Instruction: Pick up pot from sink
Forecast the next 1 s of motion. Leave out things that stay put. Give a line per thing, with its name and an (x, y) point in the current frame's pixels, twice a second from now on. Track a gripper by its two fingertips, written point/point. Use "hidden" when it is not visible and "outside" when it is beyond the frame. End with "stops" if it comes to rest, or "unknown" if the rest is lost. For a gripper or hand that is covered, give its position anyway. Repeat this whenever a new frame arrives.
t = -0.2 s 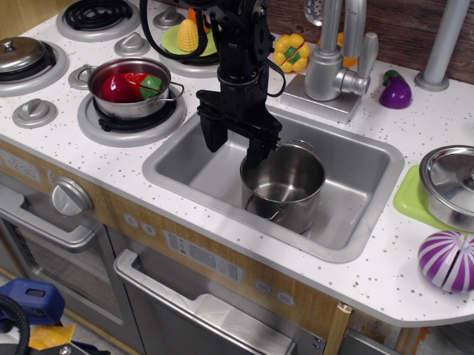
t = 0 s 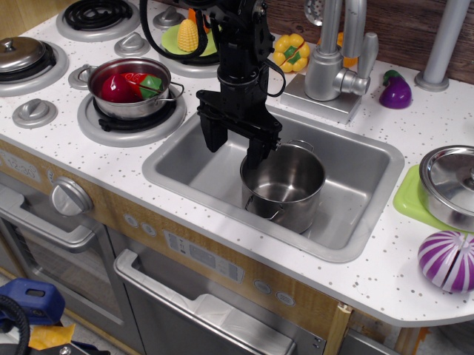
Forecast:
black robot gripper: (214, 151)/(253, 167) (215, 175)/(253, 191) (227, 181)/(243, 188)

